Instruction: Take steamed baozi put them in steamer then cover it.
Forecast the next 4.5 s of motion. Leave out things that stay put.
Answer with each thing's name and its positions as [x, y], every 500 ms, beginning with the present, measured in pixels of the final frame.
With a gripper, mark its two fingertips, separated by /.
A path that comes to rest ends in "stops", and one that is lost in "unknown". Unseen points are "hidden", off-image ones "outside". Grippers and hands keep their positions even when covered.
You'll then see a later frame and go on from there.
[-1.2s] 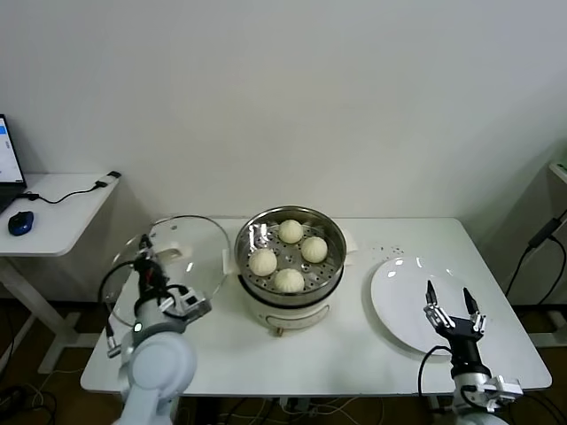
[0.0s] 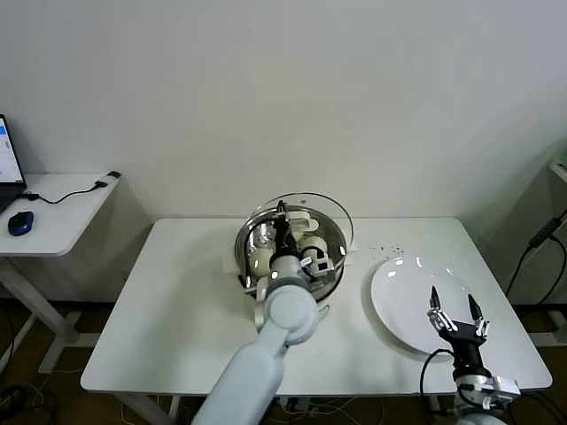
glass lid with white handle: [299, 236] [294, 241] [291, 246] [290, 249] stops
robot's left gripper: [281, 200]/[282, 203] [276, 202]/[277, 205] [278, 208]/[279, 211] [278, 213]/[279, 216] [277, 215]/[278, 218] [286, 214]/[287, 225] [289, 212]/[296, 238] [243, 203]/[267, 227] [169, 257]/[208, 268] [141, 318]/[181, 323]
robot's right gripper: [464, 298]/[430, 290] [460, 297]/[425, 289] [458, 297]/[423, 290] [457, 297]/[423, 291] [457, 298]/[423, 291] [458, 298]/[423, 291] [455, 299]/[421, 292] [444, 299]/[409, 296] [433, 307]/[398, 306] [426, 320]/[391, 320]

